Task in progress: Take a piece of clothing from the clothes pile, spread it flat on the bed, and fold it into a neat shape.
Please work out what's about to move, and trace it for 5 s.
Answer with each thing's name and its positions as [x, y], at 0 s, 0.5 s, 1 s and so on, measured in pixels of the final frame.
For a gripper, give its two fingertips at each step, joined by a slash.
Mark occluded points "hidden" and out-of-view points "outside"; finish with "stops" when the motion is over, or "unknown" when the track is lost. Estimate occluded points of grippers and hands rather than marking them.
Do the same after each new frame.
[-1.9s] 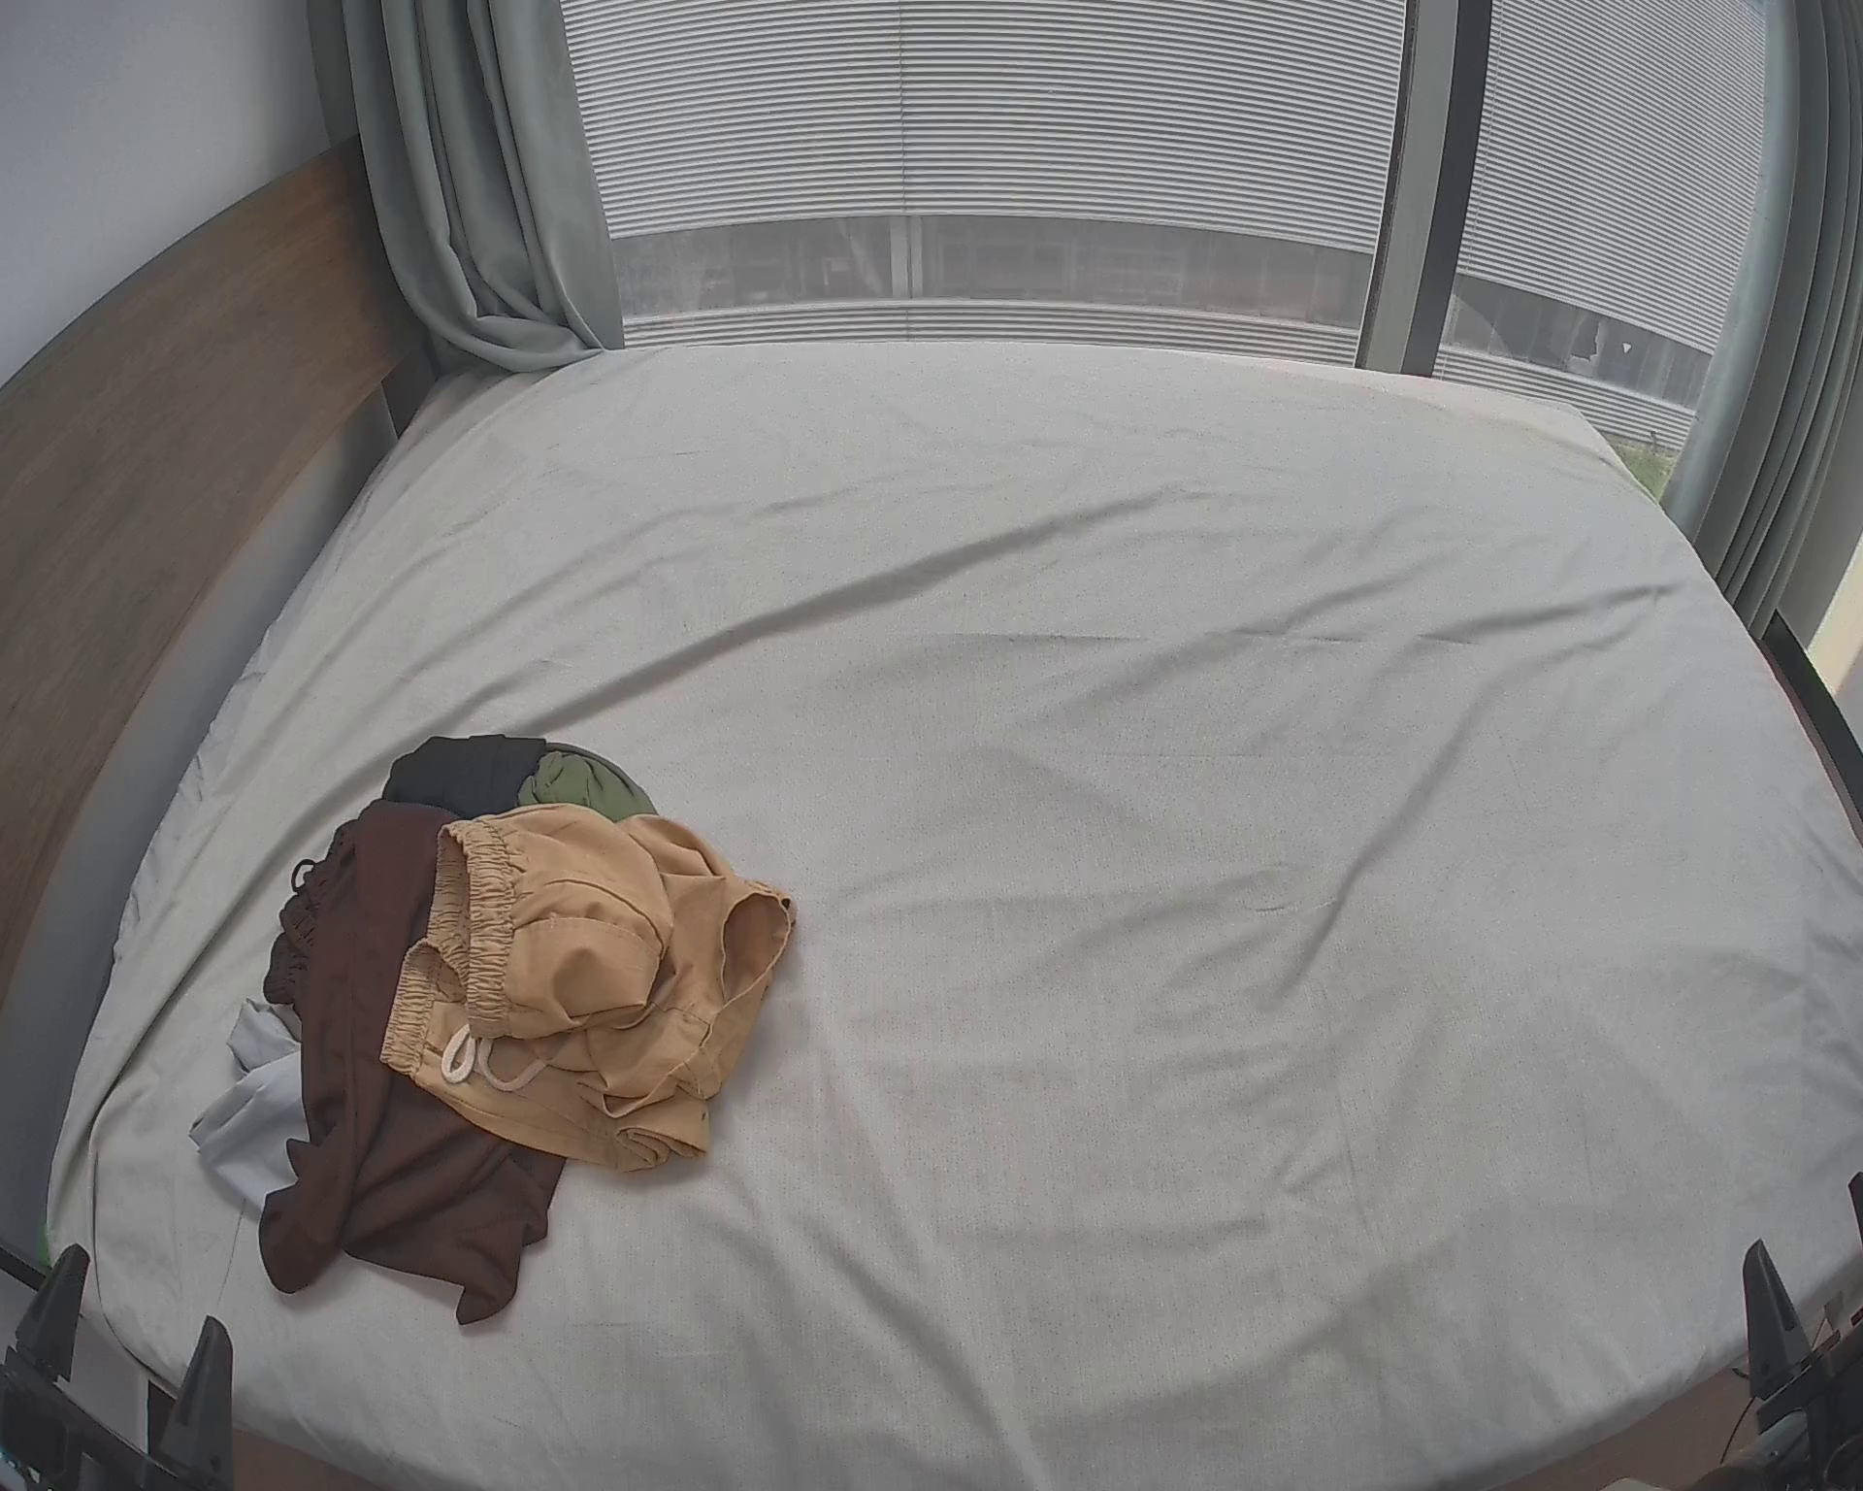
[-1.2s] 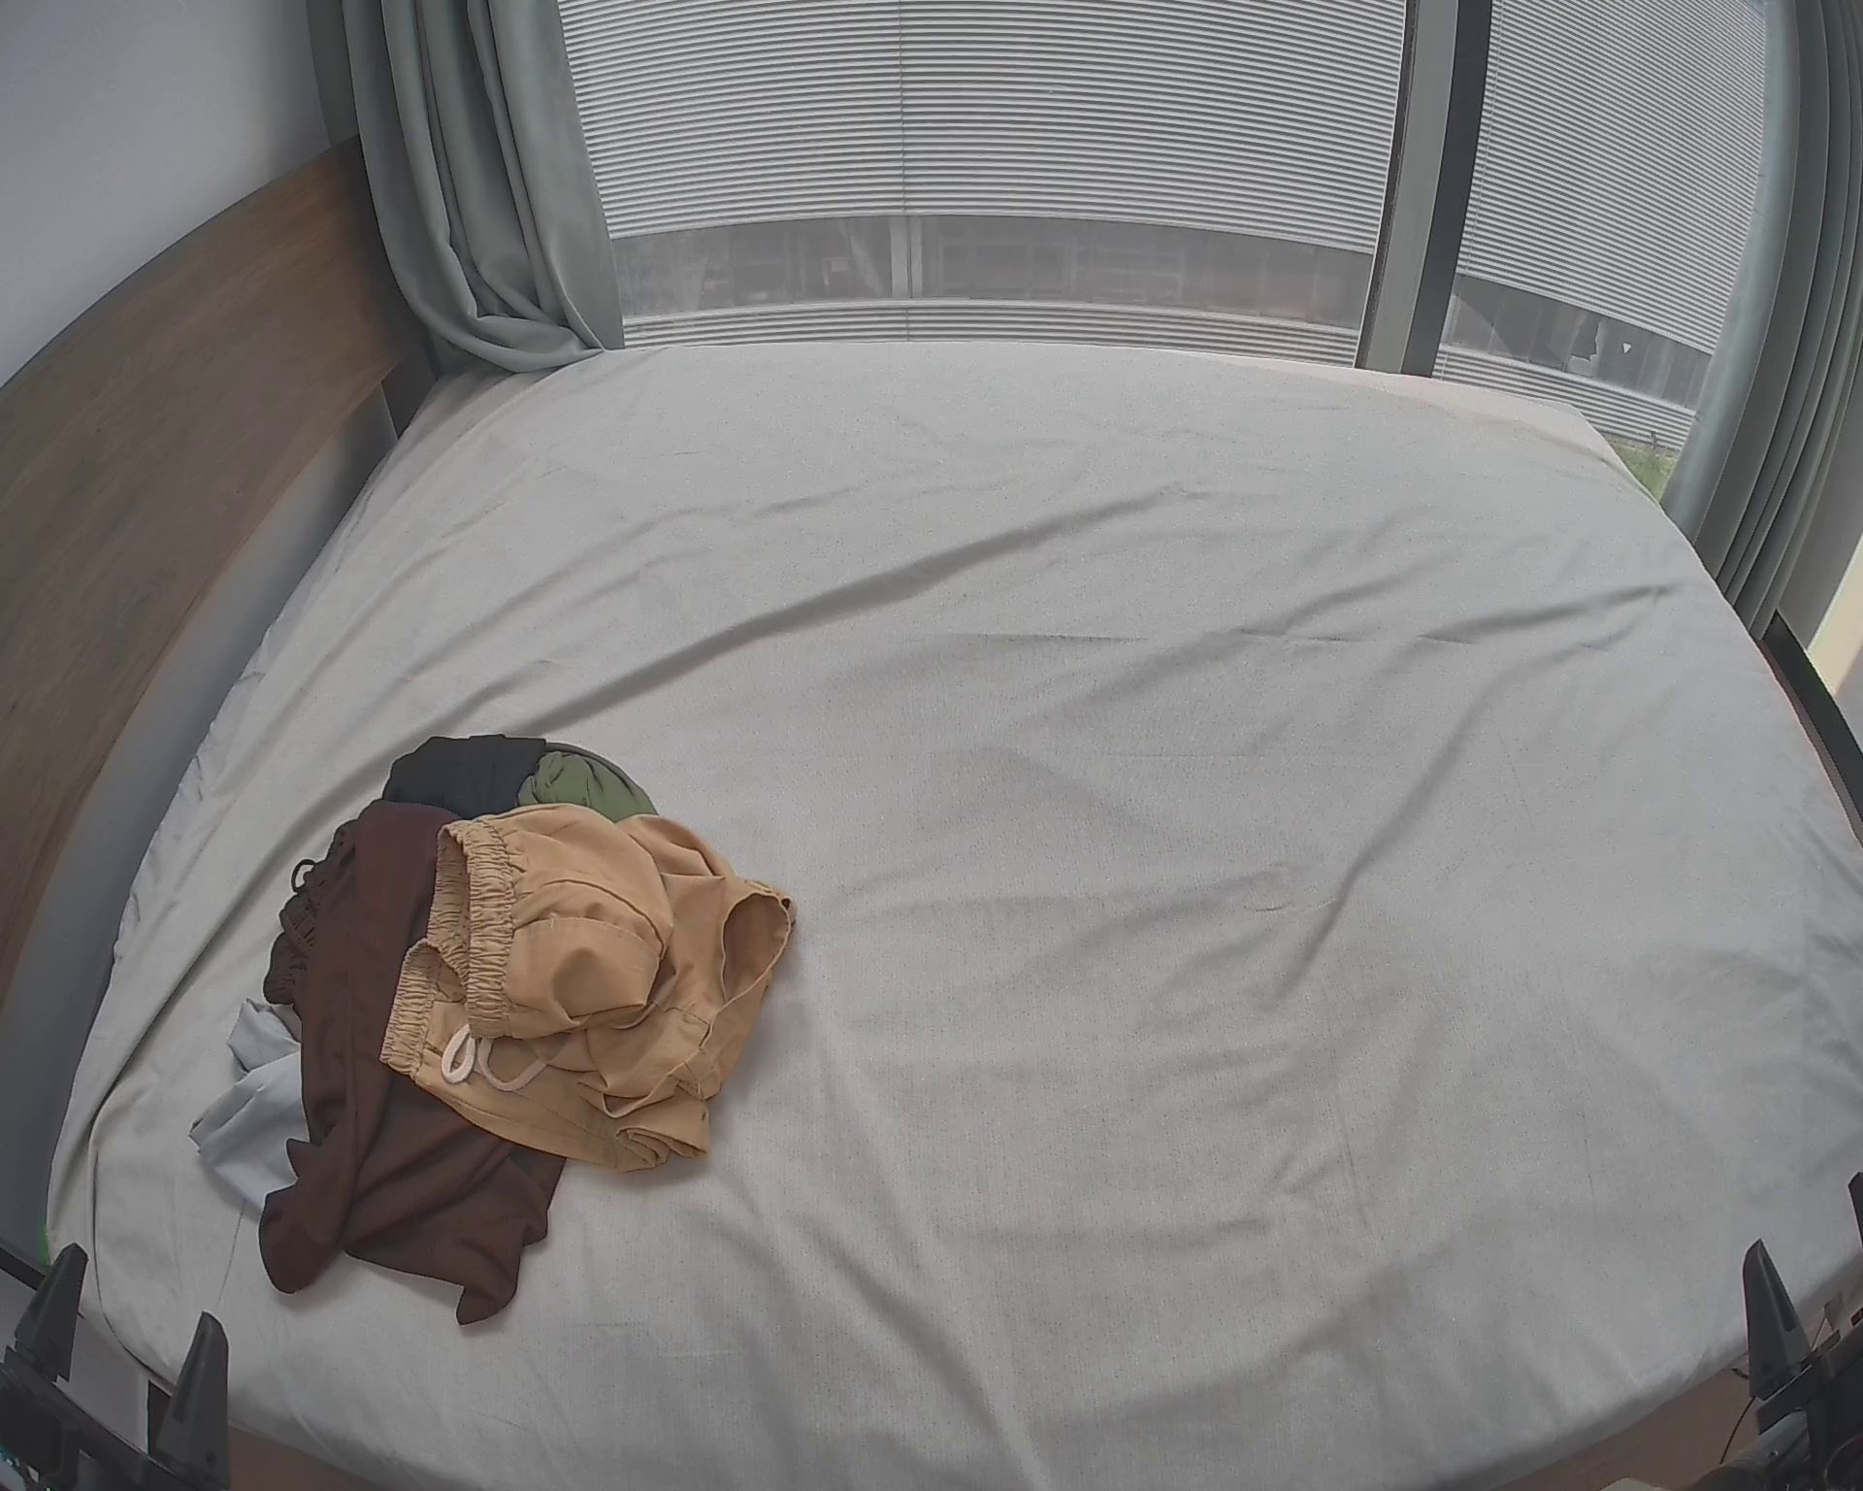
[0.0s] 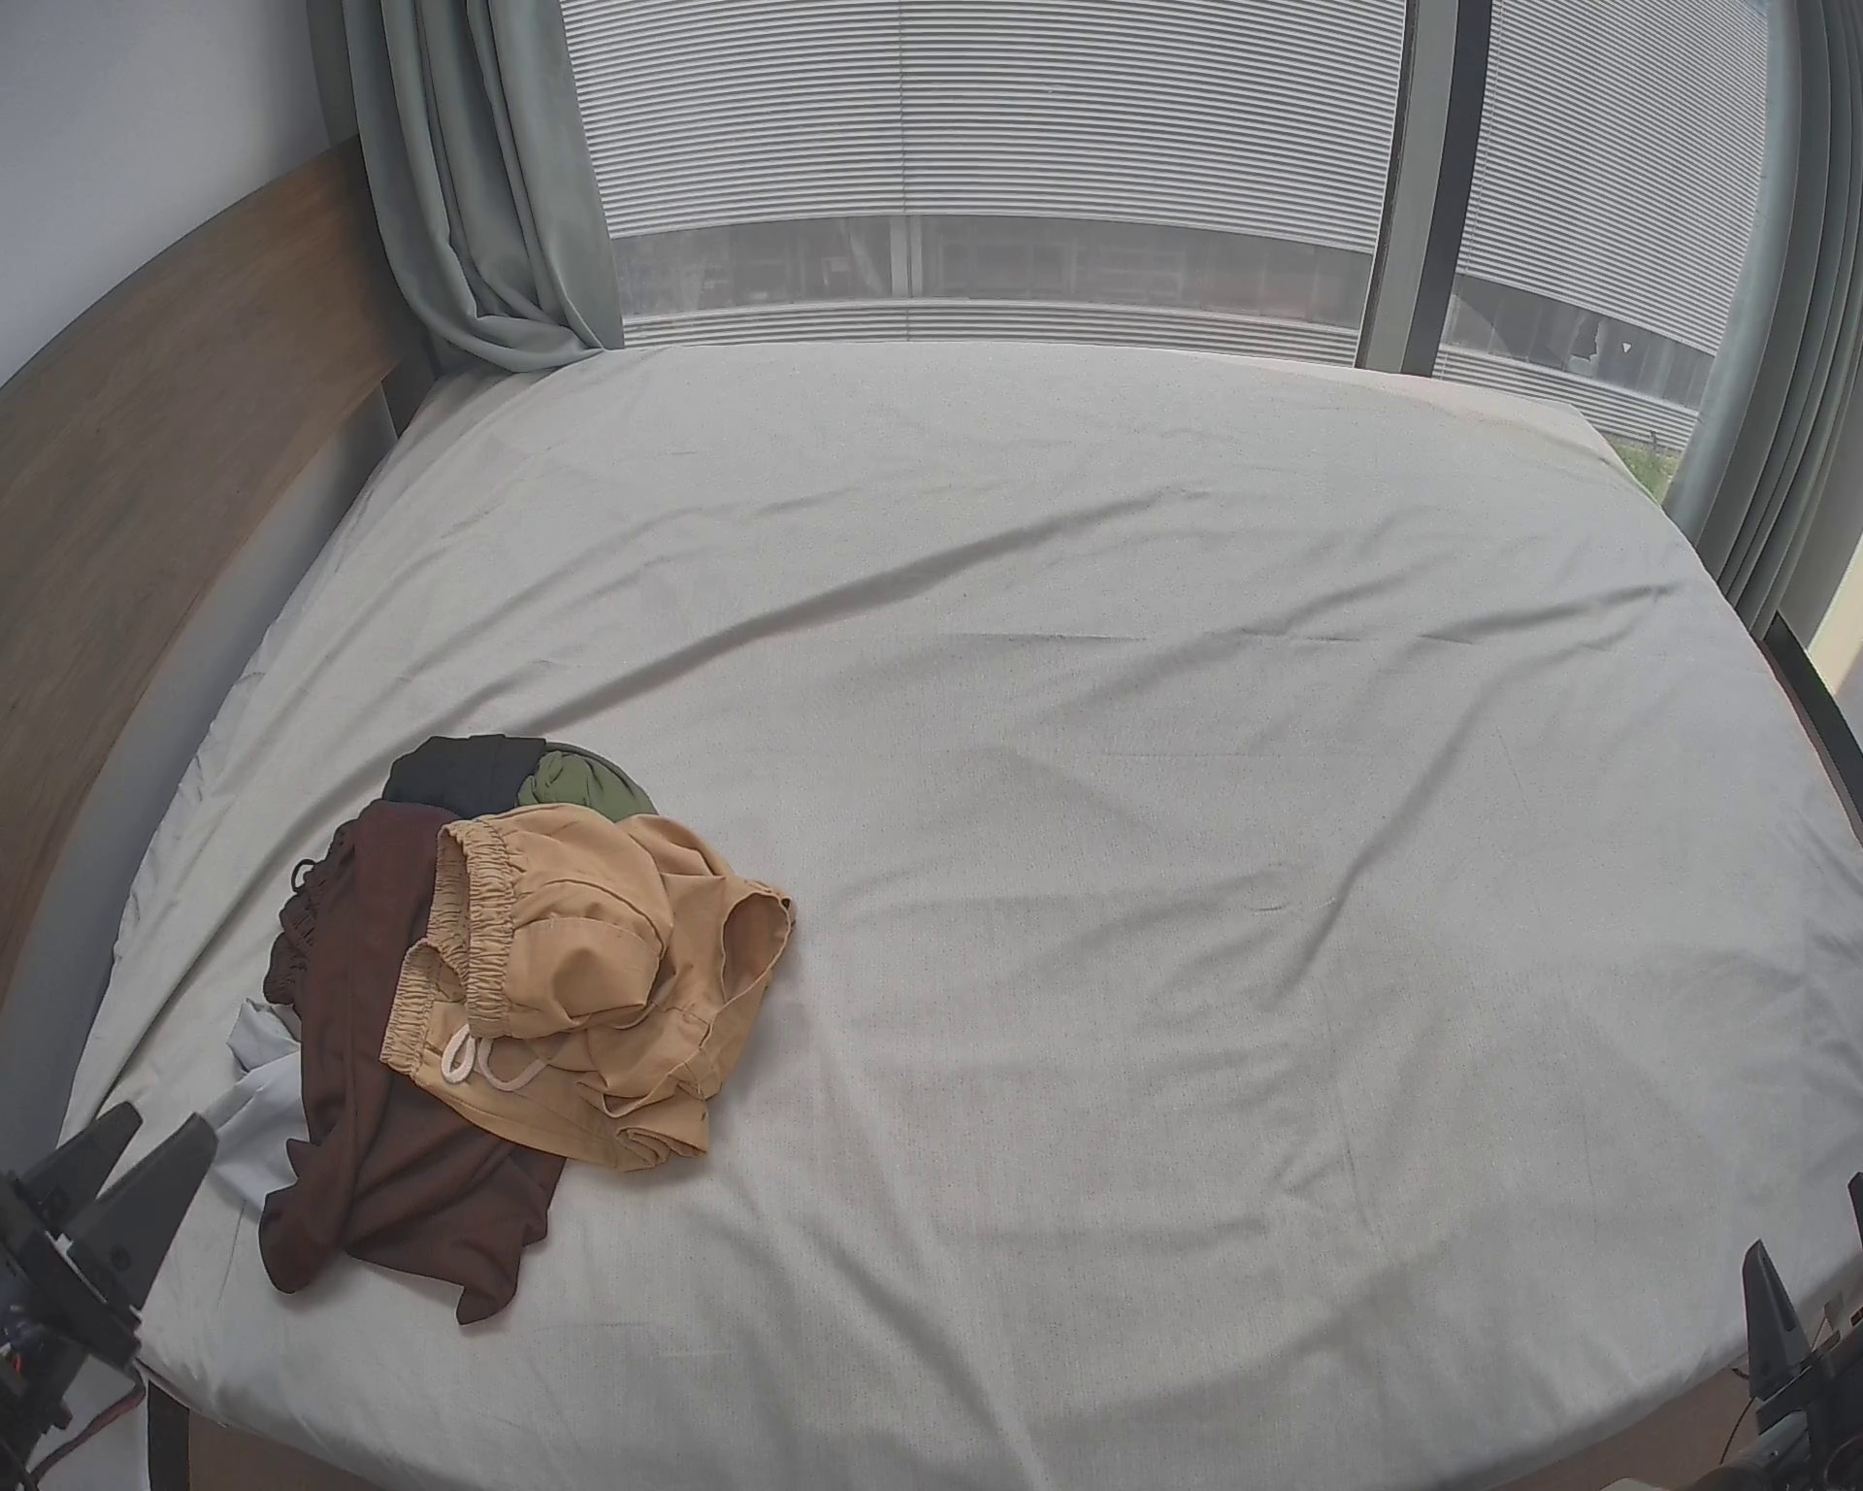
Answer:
robot's left gripper: [131, 1108]/[199, 1128] [221, 931]/[309, 898] [307, 794]/[402, 740] [345, 842]/[435, 790] [389, 868]/[475, 812] [402, 900]/[481, 847] [432, 920]/[509, 870] [457, 911]/[530, 860] [493, 903]/[569, 858] [520, 911]/[594, 864] [529, 919]/[603, 875]

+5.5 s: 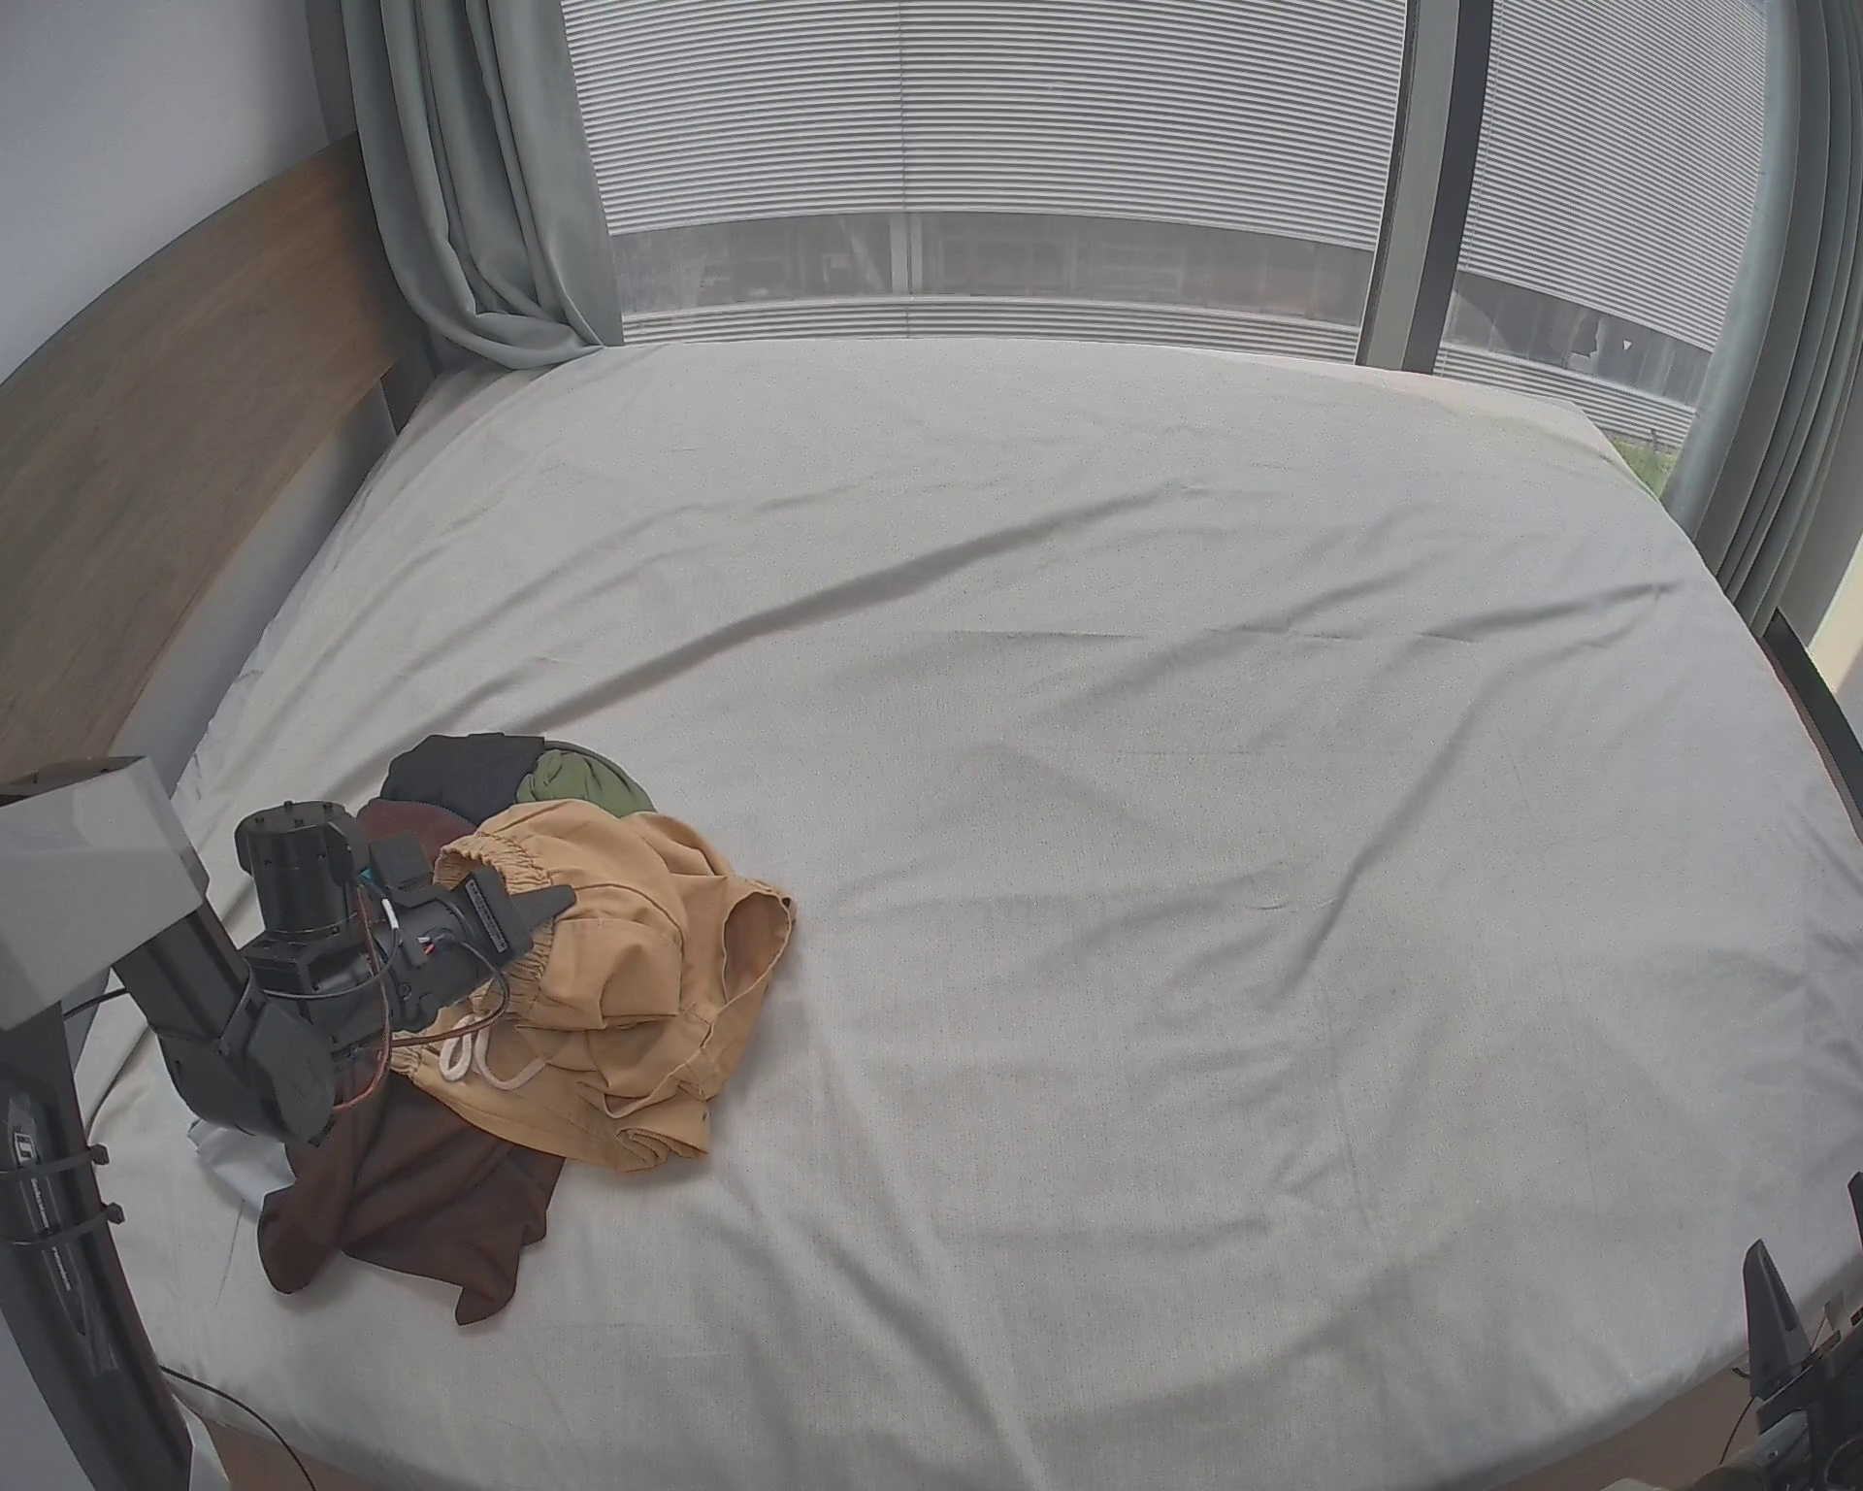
tan drawstring shorts: [585, 978] [596, 976] [606, 969] [626, 952] [643, 929] [696, 920] [774, 928] [904, 928] [1044, 921] [1194, 906] [1244, 901]
robot's left gripper: [566, 896]/[570, 893] [535, 835]/[538, 831] [535, 818]/[538, 812] [522, 705]/[523, 697] [562, 608]/[562, 599] [661, 590]/[660, 579] [805, 596]/[804, 584] [1008, 578]/[1007, 564] [1156, 550]/[1155, 535] [1333, 480]/[1332, 463] [1472, 378]/[1469, 361]

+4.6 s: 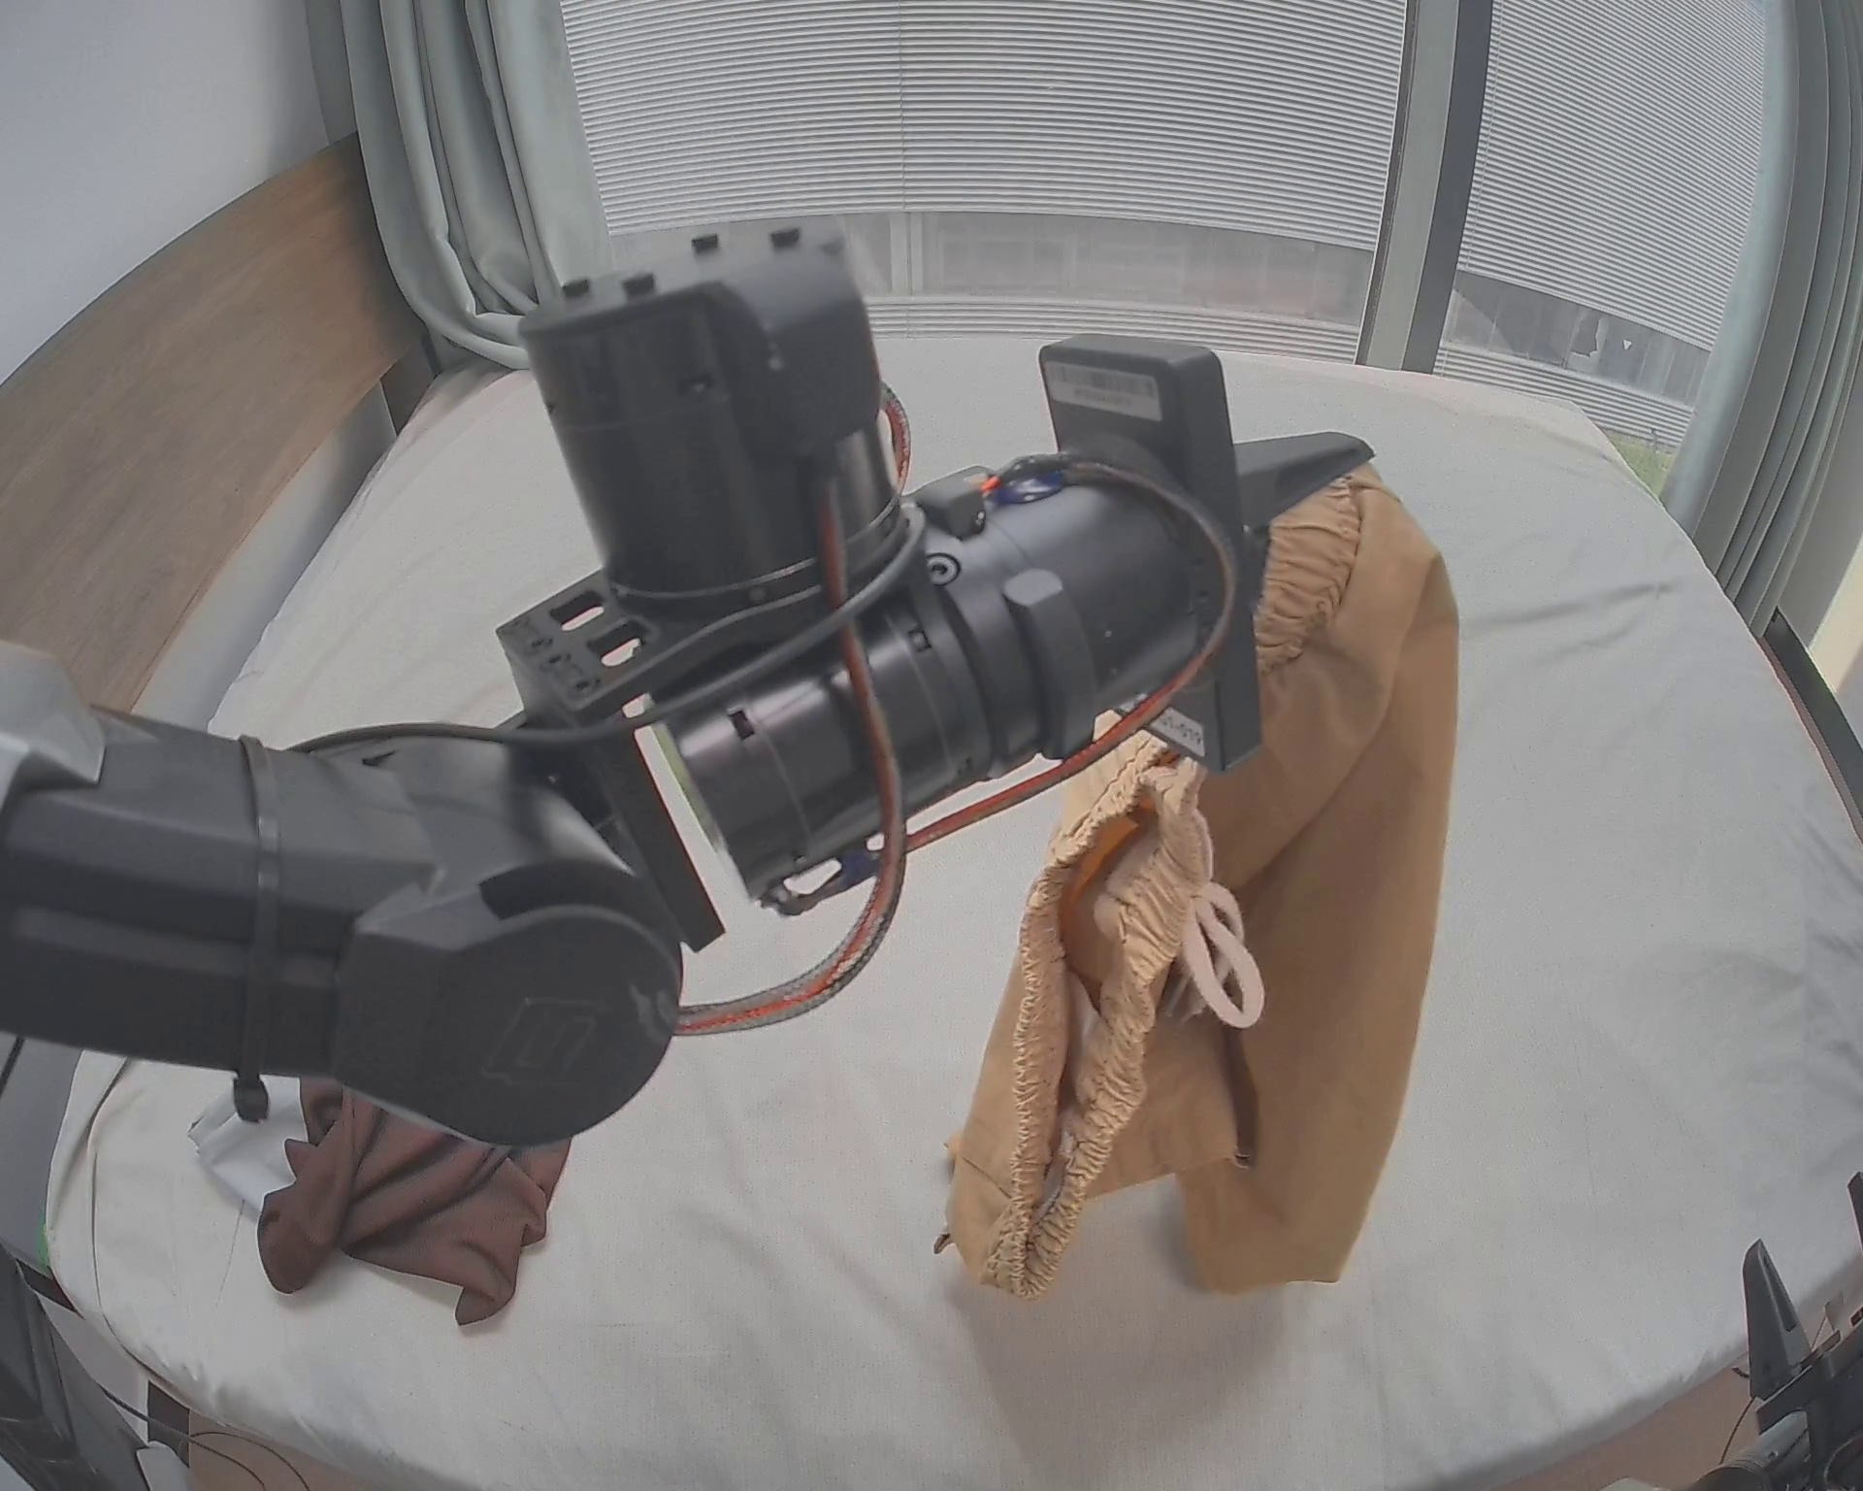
tan drawstring shorts: [1225, 903] [1248, 901] [1151, 917] [1037, 945] [991, 979] [978, 998] [970, 1010] [963, 1019] stops
robot's left gripper: [1362, 460]/[1361, 444] [1443, 395]/[1440, 378] [1106, 581]/[1104, 566] [899, 629]/[899, 617] [775, 759]/[776, 751] [743, 834]/[746, 829] [694, 882]/[698, 879] [682, 928]/[687, 926] [664, 924]/[668, 921] [660, 916]/[665, 913] [651, 903]/[656, 901]
robot's right gripper: [1763, 1236]/[1858, 1173] [1763, 1236]/[1858, 1173] [1763, 1236]/[1858, 1173] [1763, 1236]/[1858, 1173] [1763, 1236]/[1859, 1173] [1763, 1236]/[1858, 1173] [1761, 1238]/[1859, 1172] [1763, 1236]/[1860, 1171] [1795, 1203]/outside outside [1737, 939]/[1773, 907]

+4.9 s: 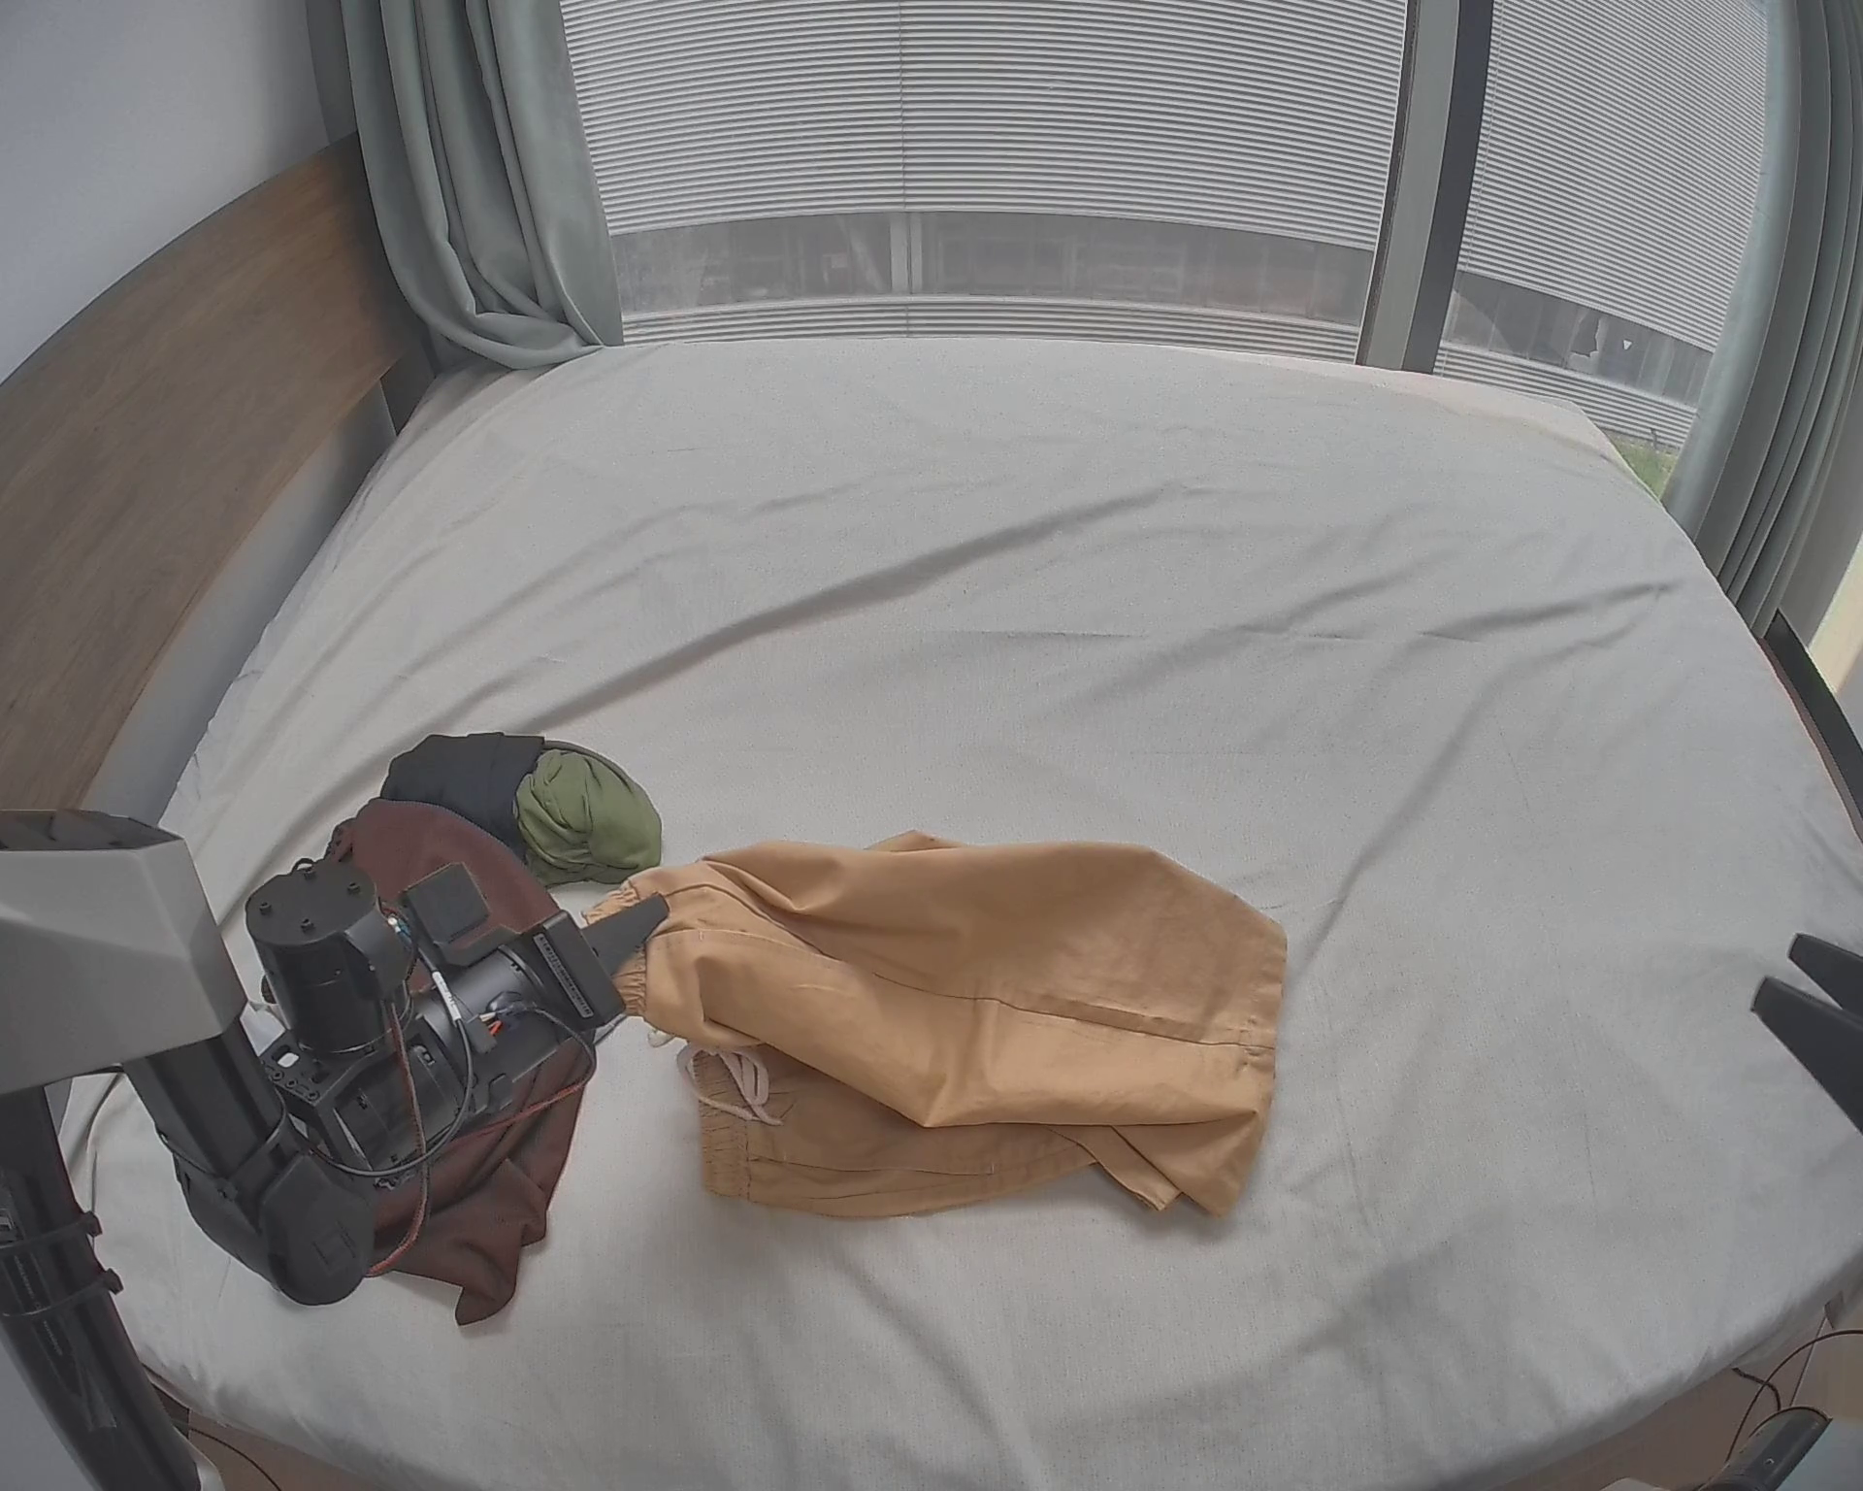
robot's left gripper: [655, 904]/[660, 902] [640, 878]/[646, 876] [641, 872]/[646, 869] [639, 878]/[643, 876] stops
robot's right gripper: [1771, 977]/[1804, 936] [1630, 844]/[1672, 837] [1464, 879]/[1538, 879] [1351, 919]/[1427, 941] [1283, 957]/[1361, 975] [1241, 1000]/[1318, 1017] [1210, 1026]/[1290, 1046] [1190, 1019]/[1266, 1043] [1185, 1009]/[1234, 1026] [1219, 1014]/[1223, 1015] [1223, 1053]/[1225, 1055]

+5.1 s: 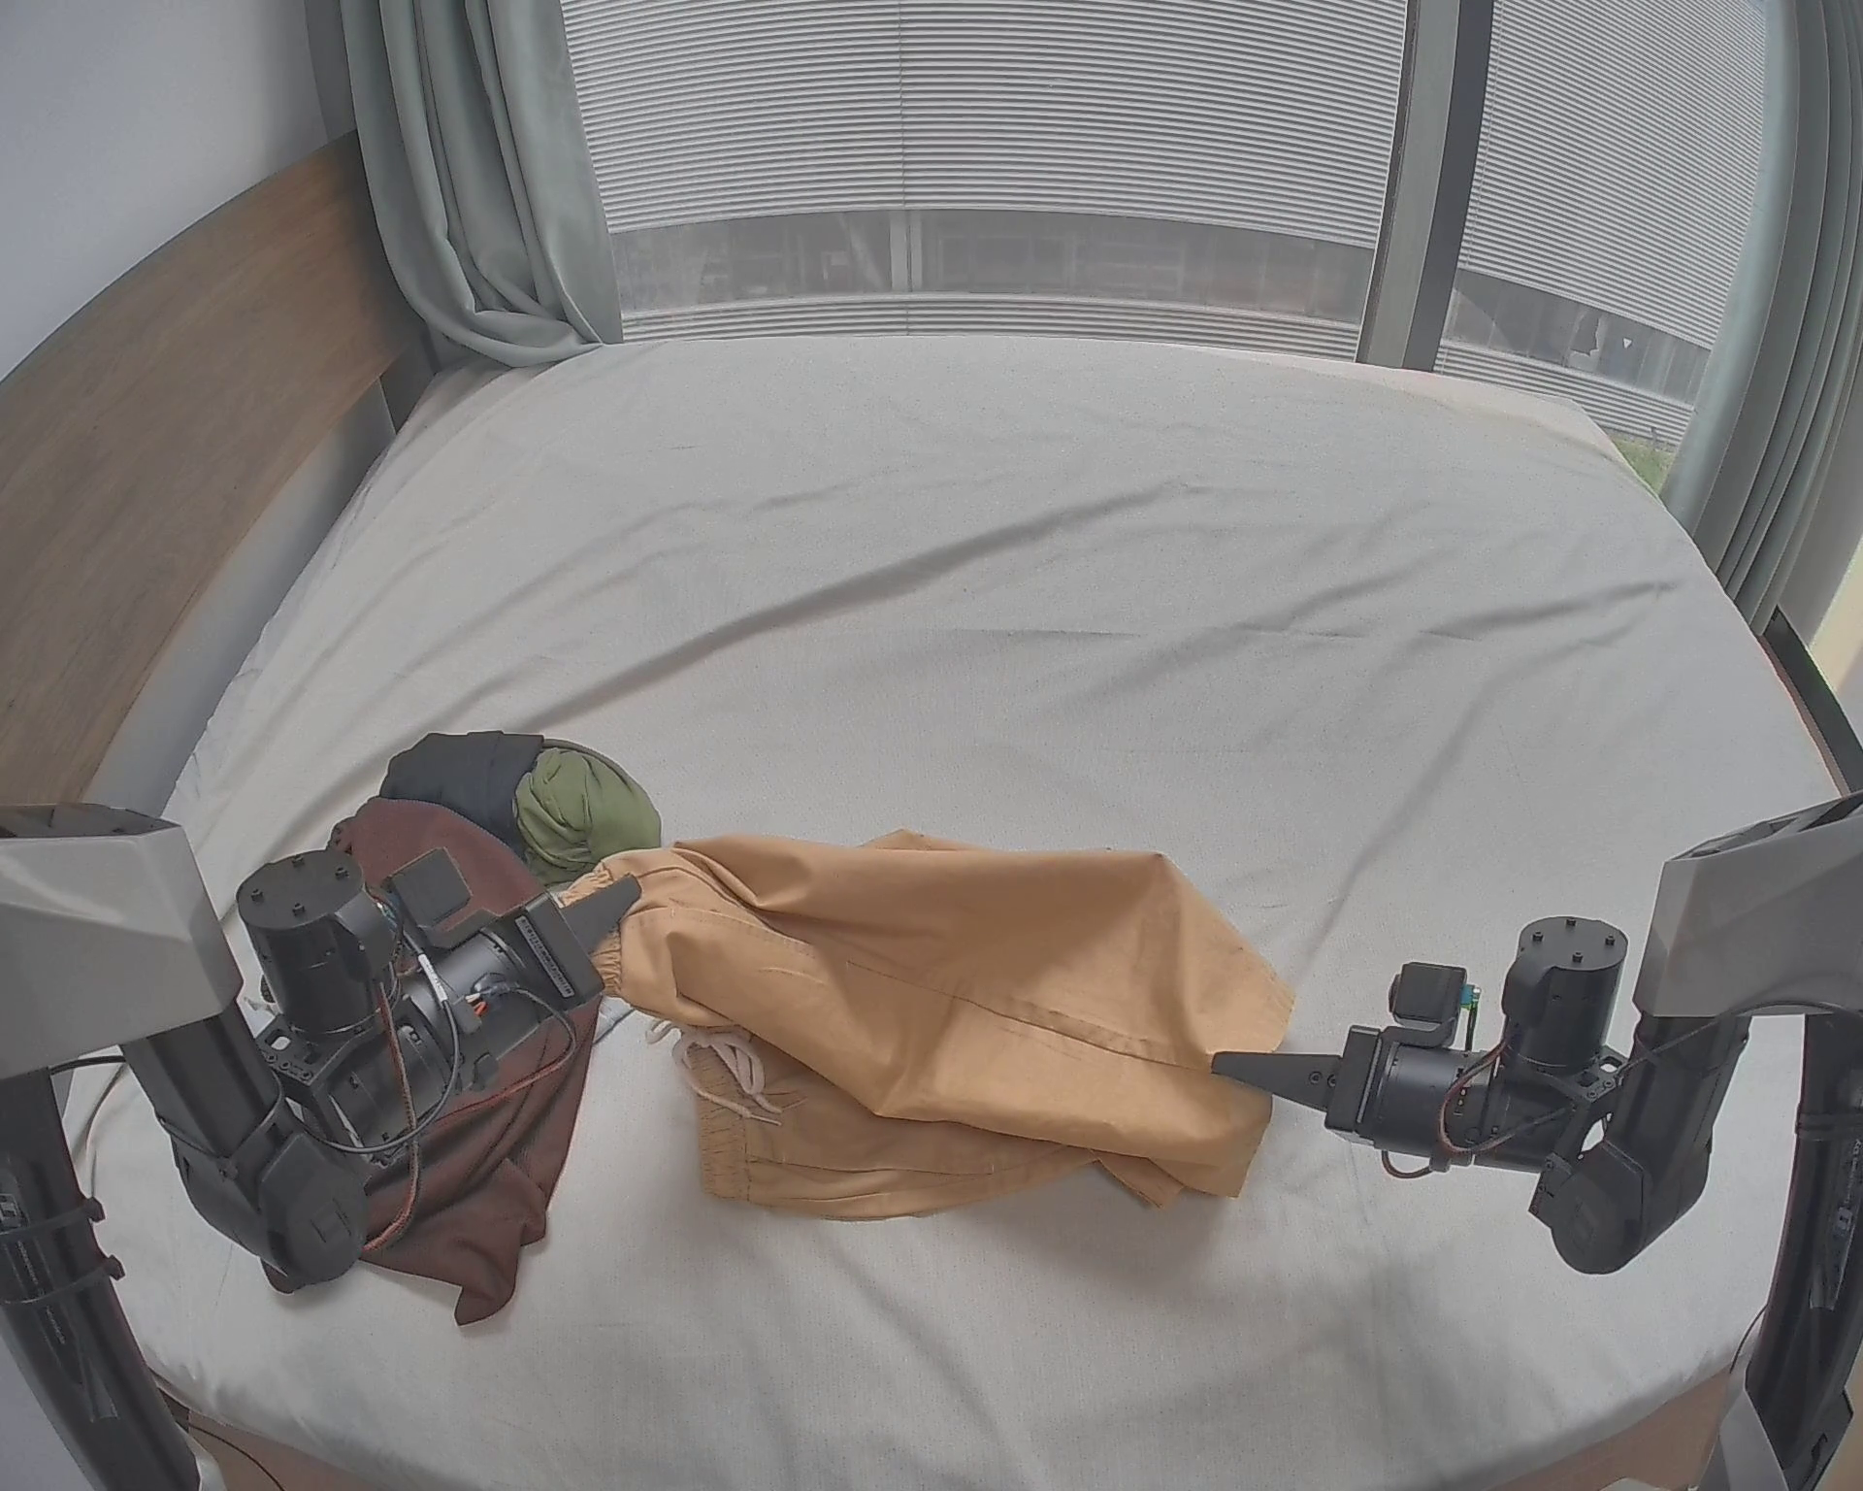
tan drawstring shorts: [949, 1019] [946, 1019] [943, 1016] [943, 1013] [944, 1012] [948, 1003] [958, 993] [972, 984] [993, 964] stops
robot's right gripper: [1220, 1056]/[1223, 1057] [1159, 1027]/[1211, 1046] [1132, 1019]/[1190, 1038] [1126, 1025]/[1187, 1045] [1129, 1030]/[1174, 1045] [1187, 1026]/[1191, 1027] [1235, 939]/[1239, 940] [1289, 852]/[1292, 854] [1367, 779]/[1369, 781] [1398, 750]/[1399, 753] [1408, 738]/[1409, 741]

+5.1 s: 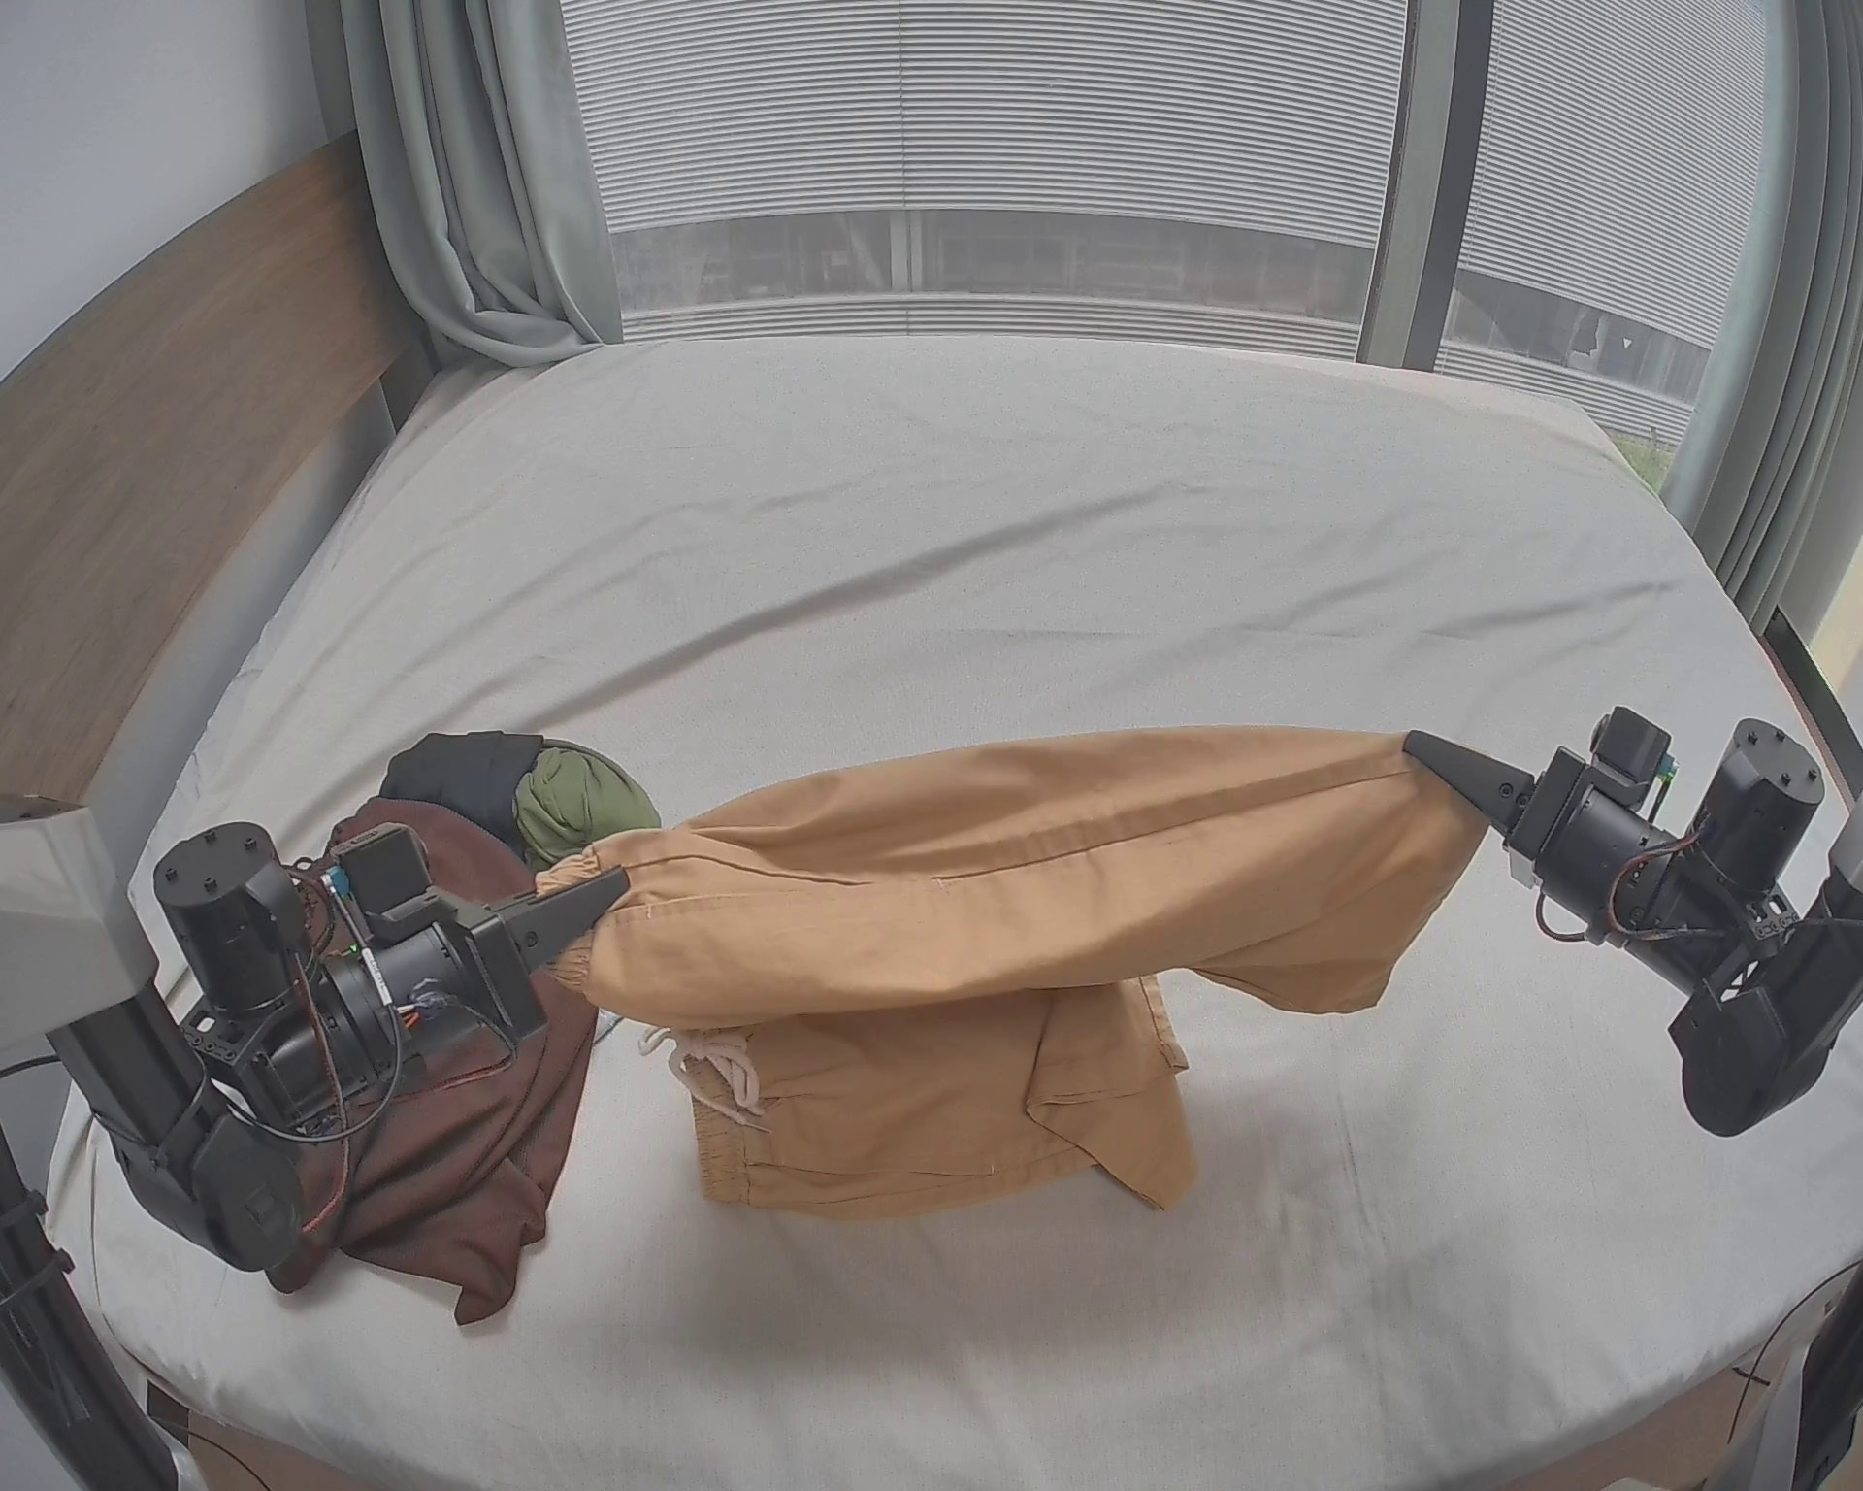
tan drawstring shorts: [1001, 952] [999, 949] [993, 949] [993, 932] [987, 920] [972, 923] [968, 909] [958, 894] stops
robot's left gripper: [613, 874]/[617, 875] [609, 858]/[614, 859] [604, 836]/[609, 838] [593, 808]/[597, 809] [575, 756]/[580, 756] [566, 756]/[571, 756] [568, 706]/[573, 704] [585, 695]/[588, 692] [620, 666]/[624, 663] [638, 672]/[643, 669] [646, 670]/[649, 667]
robot's right gripper: [1417, 733]/[1418, 736] [1424, 742]/[1425, 745] [1414, 764]/[1415, 767] [1423, 732]/[1424, 735] [1435, 710]/[1436, 712] [1413, 707]/[1415, 709] [1394, 677]/[1395, 680] [1369, 661]/[1370, 665] [1337, 671]/[1338, 674] [1306, 662]/[1308, 666] [1288, 663]/[1290, 666]

